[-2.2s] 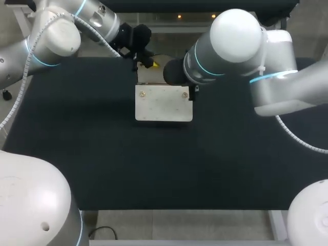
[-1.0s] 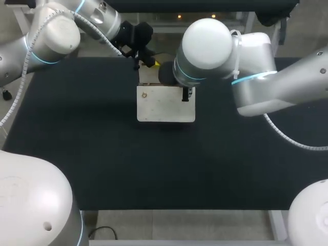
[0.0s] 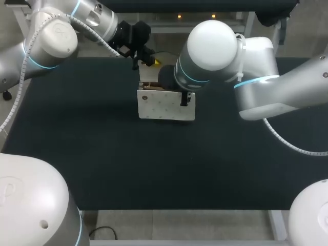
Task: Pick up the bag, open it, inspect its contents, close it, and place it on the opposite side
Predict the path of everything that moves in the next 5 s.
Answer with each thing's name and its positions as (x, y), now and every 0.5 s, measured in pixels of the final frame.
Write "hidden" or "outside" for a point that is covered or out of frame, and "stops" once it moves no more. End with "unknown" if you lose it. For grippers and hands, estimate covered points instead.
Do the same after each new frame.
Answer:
robot's right gripper: (181, 86) (181, 85) (182, 90) (182, 86) (181, 90) (177, 94) (175, 94) stops

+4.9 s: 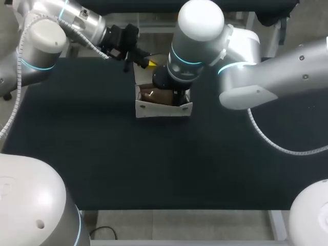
white handbag: (163, 88) (161, 90) (163, 91) (165, 92) (164, 93) (164, 94) (163, 92) (162, 102) (162, 103) stops
robot's left gripper: (153, 63) (154, 63) (157, 68) (158, 67) (158, 71) (157, 71) (157, 69) (157, 81) (157, 83) (159, 84) (161, 85)
robot's right gripper: (175, 92) (177, 80) (184, 79) (185, 90) (185, 100) (184, 101) (181, 114) (184, 118) (183, 121) (181, 118) (180, 117)

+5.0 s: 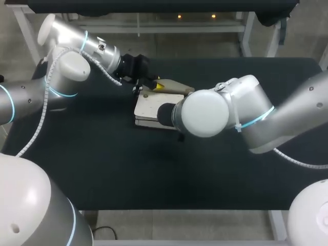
white handbag: (163, 105) (163, 105) (163, 105) (162, 106) (161, 108) (161, 109) (161, 109) (161, 110) stops
robot's left gripper: (161, 85) (160, 84) (160, 85) (159, 86) (158, 90) (156, 93) (154, 88) (154, 93) (153, 98) (153, 102) (153, 103)

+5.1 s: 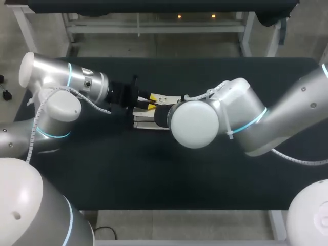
robot's left gripper: (153, 102) (152, 100) (153, 104) (150, 103) (155, 101) (153, 102) (154, 99) (150, 95) (140, 95) (132, 97) (136, 93)
robot's right gripper: (179, 115) (179, 115) (180, 116) (179, 115) (179, 115) (178, 115) (179, 115) (177, 116) (184, 103) (189, 98) (189, 94)

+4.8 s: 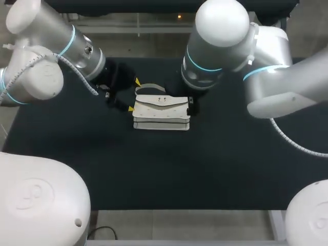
robot's left gripper: (134, 96) (135, 84) (135, 83) (133, 82) (130, 87) (129, 90) (131, 95) (133, 94) (136, 96) (138, 97) (138, 99)
robot's right gripper: (189, 97) (199, 85) (205, 86) (208, 85) (211, 89) (211, 93) (203, 99) (200, 101) (193, 101) (189, 100) (187, 104)

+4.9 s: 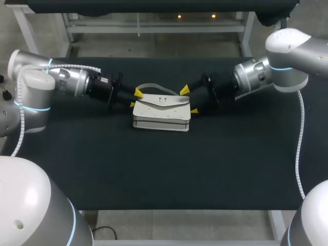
white handbag: (162, 110) (162, 110) (163, 110) (164, 110) (164, 110) (165, 111) (164, 110) (166, 110) (170, 109) (176, 107) (186, 104)
robot's left gripper: (138, 99) (138, 100) (137, 99) (137, 101) (136, 100) (129, 99) (122, 101) (119, 102) (115, 101) (109, 94) (104, 92)
robot's right gripper: (187, 103) (188, 104) (188, 103) (189, 104) (190, 103) (194, 105) (191, 109) (191, 110) (197, 108) (208, 103) (213, 100)

